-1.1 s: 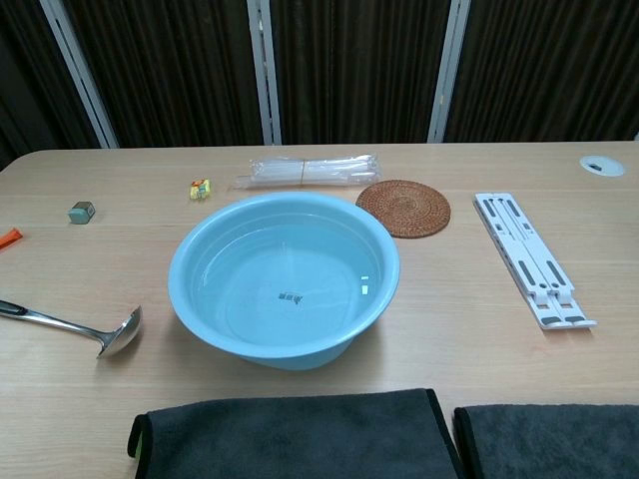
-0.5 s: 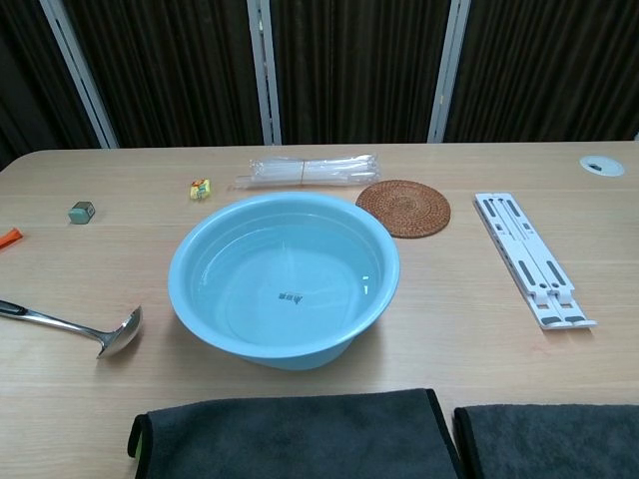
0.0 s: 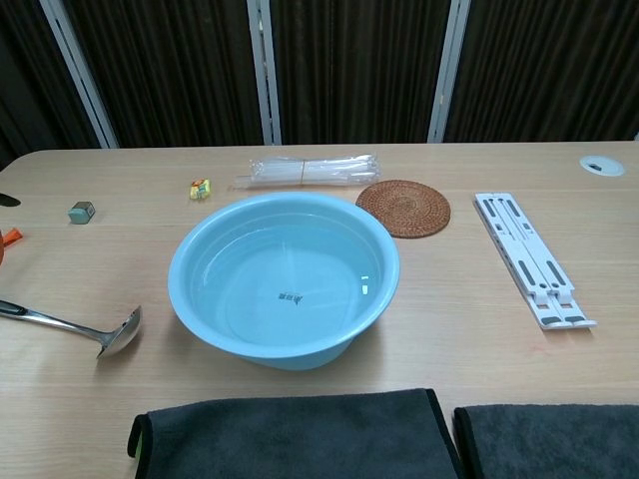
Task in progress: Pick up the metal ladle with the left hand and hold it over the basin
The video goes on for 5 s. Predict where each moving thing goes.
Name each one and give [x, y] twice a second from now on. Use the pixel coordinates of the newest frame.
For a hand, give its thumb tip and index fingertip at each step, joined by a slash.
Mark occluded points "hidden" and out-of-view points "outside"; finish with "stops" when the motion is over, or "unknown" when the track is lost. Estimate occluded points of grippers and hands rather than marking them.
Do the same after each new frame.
metal ladle with black handle: [72, 326] [72, 326] [72, 326] [72, 326] [73, 326] [76, 323] [84, 314] [83, 305] [76, 303] [73, 301] [77, 292]
left robot hand: [0, 284]/[0, 263] [8, 313]/[20, 295] [1, 319]/[12, 304] [13, 317]/[25, 300] [32, 320]/[44, 305] [42, 316]/[49, 307] [35, 303]/[42, 294] [19, 283]/[24, 275] [2, 266]/[5, 259] [0, 246]/[0, 236] [0, 228]/[0, 218]

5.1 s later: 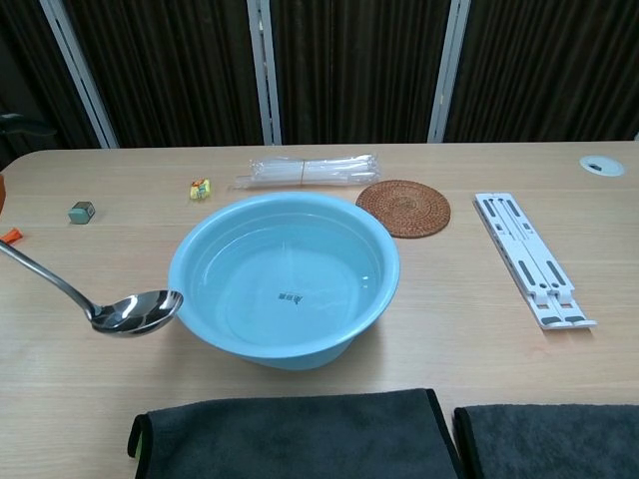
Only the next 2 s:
metal ladle with black handle: [78, 290] [120, 239] [201, 238] [232, 253] [229, 259]
left robot hand: [0, 225]/[0, 215] [55, 197]/[62, 191] [154, 204]/[161, 198] [185, 220]/[191, 214] [182, 233]/[188, 227]

